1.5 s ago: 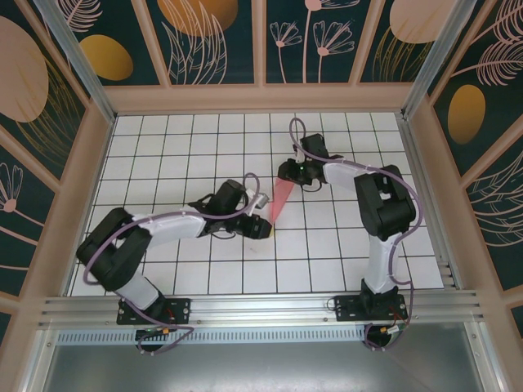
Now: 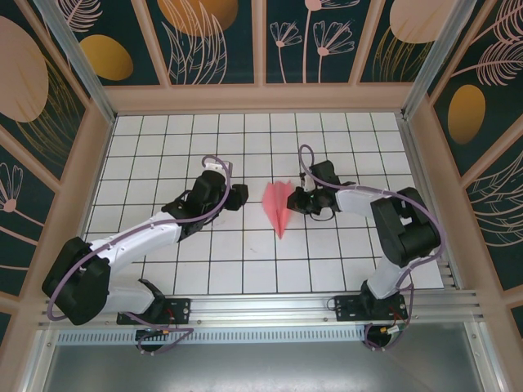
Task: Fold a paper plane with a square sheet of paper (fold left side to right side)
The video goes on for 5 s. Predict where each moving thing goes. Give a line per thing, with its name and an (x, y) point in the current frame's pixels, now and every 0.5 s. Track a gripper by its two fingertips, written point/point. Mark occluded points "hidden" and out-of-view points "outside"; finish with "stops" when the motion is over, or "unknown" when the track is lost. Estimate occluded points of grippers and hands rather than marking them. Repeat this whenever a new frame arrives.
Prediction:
pink paper plane: (279, 207) (284, 207) (283, 206) (277, 194) (267, 168) (270, 171) stops
robot's left gripper: (230, 187)/(244, 188) (223, 185)/(243, 186) (215, 188)/(241, 188) (207, 188)/(235, 188) (202, 190)/(231, 189) (200, 191)/(229, 190) (166, 178)/(193, 170) (127, 190)/(156, 177) (134, 189)/(163, 181) (141, 185)/(171, 182) (138, 179)/(167, 174)
robot's right gripper: (287, 205)/(289, 206) (292, 199)/(303, 201) (280, 214)/(291, 215) (274, 192)/(276, 192) (268, 175)/(270, 175) (268, 177)/(276, 177) (299, 158)/(319, 159) (359, 181)/(387, 190) (357, 176)/(383, 182) stops

